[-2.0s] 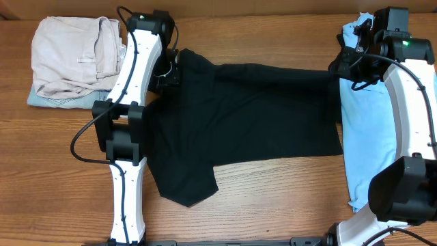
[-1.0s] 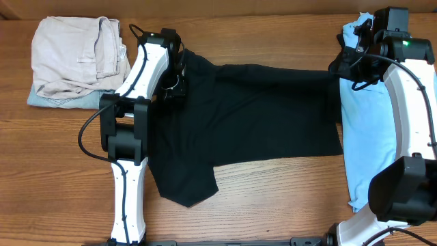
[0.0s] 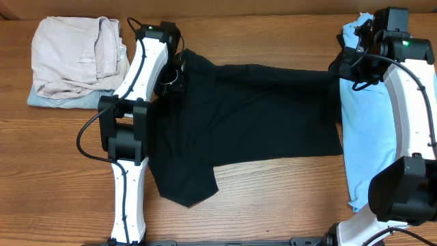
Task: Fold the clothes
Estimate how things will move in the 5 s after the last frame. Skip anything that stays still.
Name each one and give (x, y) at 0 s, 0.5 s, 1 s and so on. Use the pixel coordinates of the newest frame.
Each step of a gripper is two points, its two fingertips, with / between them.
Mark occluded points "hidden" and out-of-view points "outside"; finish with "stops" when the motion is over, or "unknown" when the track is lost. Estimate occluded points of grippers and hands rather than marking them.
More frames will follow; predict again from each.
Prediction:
black T-shirt: (231, 119) (230, 118) (222, 110) (205, 93) (204, 91) (215, 96) (227, 99) (224, 109) (222, 117) stops
robot's left gripper: (173, 100)/(178, 100) (174, 98)/(174, 98) (145, 26)/(145, 26) outside outside outside (132, 1)/(132, 1) (148, 29)/(149, 29) (146, 58)/(146, 58) (146, 79)/(152, 80) (132, 76)/(163, 80)
robot's right gripper: (341, 73)/(341, 73) (341, 73)/(341, 73) (344, 67)/(344, 67) (362, 62)/(362, 62) (399, 78)/(399, 78) (378, 54)/(378, 54) (351, 35)/(351, 35) (343, 59)/(343, 59) (332, 92)/(332, 92) (324, 111)/(328, 112) (319, 109)/(330, 112)

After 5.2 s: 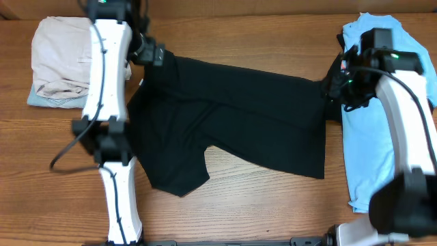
black T-shirt: (222, 117) (222, 117) (222, 117) (222, 117) (222, 117) (224, 116) (227, 114) (231, 114) (236, 116) (229, 108) (225, 101)
robot's left gripper: (123, 61)/(158, 64) (107, 89)/(147, 82) (156, 169)/(191, 165) (160, 200)/(184, 191) (165, 191)/(178, 185) (171, 174)/(172, 174) (166, 150)/(166, 150) (158, 147)/(158, 147) (151, 145)/(151, 145) (153, 118)/(153, 118) (154, 95)/(154, 95)
robot's right gripper: (322, 97)/(335, 101) (312, 117)/(338, 126) (309, 115)/(338, 127) (310, 114)/(338, 126) (310, 115)/(338, 126) (307, 137)/(328, 147) (304, 165)/(320, 179) (310, 170)/(320, 181) (315, 185)/(315, 185) (313, 160)/(313, 160) (327, 131)/(327, 131)

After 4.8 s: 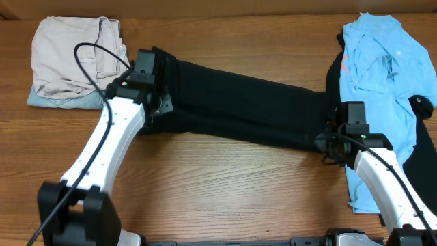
black T-shirt: (225, 103) (224, 98) (223, 98) (221, 98) (221, 98) (219, 98) (219, 100) (213, 103) (202, 102) (198, 102) (198, 102)
robot's left gripper: (153, 104)/(153, 104) (155, 80)/(156, 80) (141, 74)/(172, 67) (122, 73)/(155, 67) (123, 76)/(156, 71) (123, 77)/(156, 71) (123, 77)/(157, 72) (123, 77)/(157, 72) (123, 76)/(156, 71) (123, 75)/(156, 70) (127, 77)/(160, 76)
robot's right gripper: (325, 144)/(325, 144) (326, 119)/(327, 120) (310, 111)/(331, 125) (304, 126)/(328, 134) (303, 119)/(324, 121) (309, 120)/(312, 120) (319, 132)/(320, 132) (305, 112)/(305, 112) (243, 95)/(243, 95) (210, 107)/(238, 102) (233, 109)/(260, 106)

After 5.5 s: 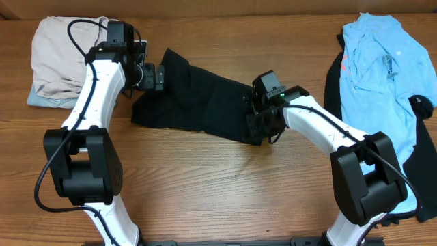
black T-shirt: (198, 102) (199, 100) (213, 101) stops
robot's left gripper: (131, 83)/(162, 83) (130, 86)/(161, 87) (145, 81)/(173, 87) (154, 96)/(177, 105) (156, 100)/(179, 106) (150, 82)/(177, 79) (153, 91)/(181, 91) (153, 97)/(181, 100) (155, 101)/(181, 106) (155, 100)/(181, 105) (169, 105)/(171, 106)
robot's right gripper: (248, 135)/(254, 134) (260, 130)/(266, 128) (272, 113)/(300, 109) (267, 98)/(296, 94) stops

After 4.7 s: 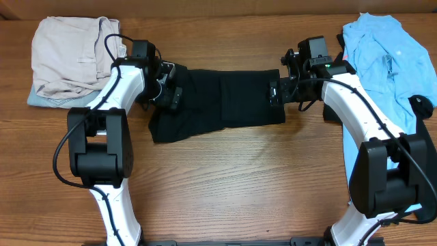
black T-shirt: (213, 101) (211, 103) (183, 101) (194, 97) (221, 101) (232, 103) (232, 103) (232, 103) (232, 103) (234, 105) (237, 110)
robot's left gripper: (155, 100)/(180, 105) (167, 107)/(168, 107) (139, 87)/(140, 87) (177, 73)/(179, 73) (222, 78)/(226, 80) (255, 104)/(274, 119) (242, 74)/(270, 90) (177, 43)/(210, 43) (153, 45)/(185, 42) stops
robot's right gripper: (267, 98)/(296, 94) (268, 98)/(294, 94) (264, 95)/(269, 94) (268, 99)/(268, 99) (296, 78)/(301, 78) (312, 78)/(321, 79) (309, 77)/(324, 79) (250, 83)/(266, 84) (215, 109)/(223, 109) (229, 119)/(229, 119) (259, 144)/(260, 145)

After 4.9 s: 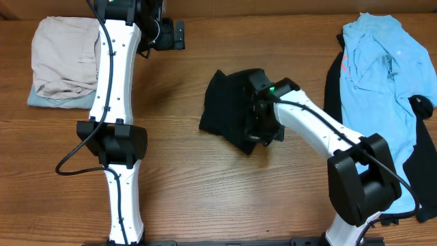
black T-shirt: (237, 109) (239, 112) (239, 112) (239, 112) (245, 110) (253, 107) (253, 107) (253, 107) (253, 108) (256, 113) (258, 116)
robot's left gripper: (151, 46)/(183, 44) (150, 46)/(183, 44) (150, 46)/(183, 44) (149, 47)/(182, 44) (149, 46)/(182, 44) (147, 46)/(180, 44) (145, 47)/(179, 46) (145, 46)/(178, 46) (145, 46)/(178, 46) (143, 47)/(177, 47) (156, 58)/(188, 61)
robot's right gripper: (257, 141)/(257, 141) (254, 97)/(273, 98) (255, 88)/(268, 88) (259, 85)/(263, 85) (278, 84)/(278, 84) (288, 91)/(299, 93) (264, 111)/(279, 114) (269, 128)/(283, 132) (276, 134)/(276, 134) (289, 145)/(289, 145) (281, 102)/(309, 108)

